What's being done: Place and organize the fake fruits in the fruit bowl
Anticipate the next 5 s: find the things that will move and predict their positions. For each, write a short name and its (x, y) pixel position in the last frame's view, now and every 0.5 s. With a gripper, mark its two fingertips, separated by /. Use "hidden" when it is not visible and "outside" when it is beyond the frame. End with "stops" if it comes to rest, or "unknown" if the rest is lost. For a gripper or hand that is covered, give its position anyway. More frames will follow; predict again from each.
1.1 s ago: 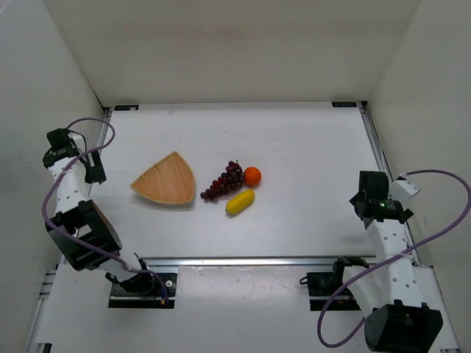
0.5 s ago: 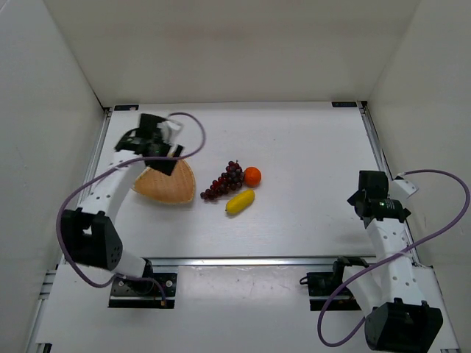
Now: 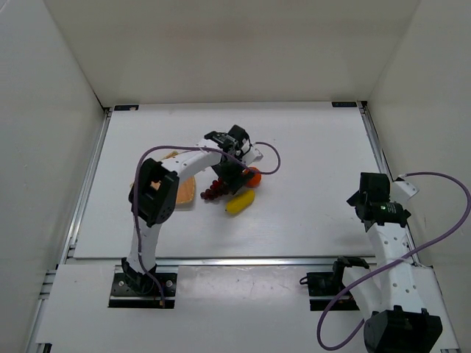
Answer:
dark red grape bunch: (224, 182) (224, 182) (189, 149) (158, 165) (166, 177) stops
round orange fruit: (252, 176) (254, 176) (254, 176) (254, 176) (254, 176) (254, 176) (236, 175) (186, 170) (180, 186) stops
robot's left gripper: (221, 177)/(234, 193) (222, 188)/(226, 192) (205, 150)/(211, 155) (153, 175)/(160, 178) (124, 127)/(152, 135) (114, 165)/(142, 175) (116, 171)/(143, 182) (112, 172)/(140, 180) (114, 170)/(142, 178) (114, 164)/(142, 172) (206, 171)/(221, 190)
robot's right gripper: (361, 205)/(382, 226) (362, 205)/(383, 226) (355, 203)/(376, 224) (316, 201)/(340, 213) (261, 164)/(284, 171) (247, 168)/(269, 176) (247, 174)/(261, 180) (178, 168)/(191, 168) (174, 186)/(188, 186) (190, 184)/(212, 179) (315, 193)/(339, 206)

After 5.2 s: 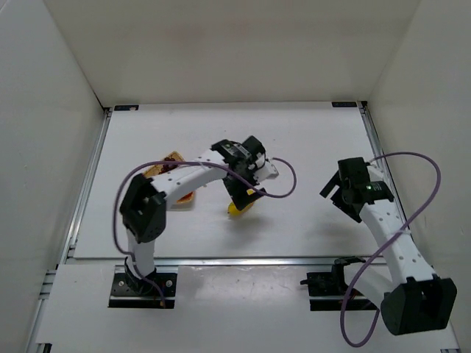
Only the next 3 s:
oblong yellow fruit: (241, 203) (240, 200) (194, 179) (150, 171) (150, 180) stops
robot's left gripper: (230, 188)/(241, 208) (234, 206)/(239, 213) (192, 159)/(203, 167) (137, 180)/(150, 184) (121, 159)/(145, 165) (49, 170)/(79, 167) (50, 183)/(78, 178)

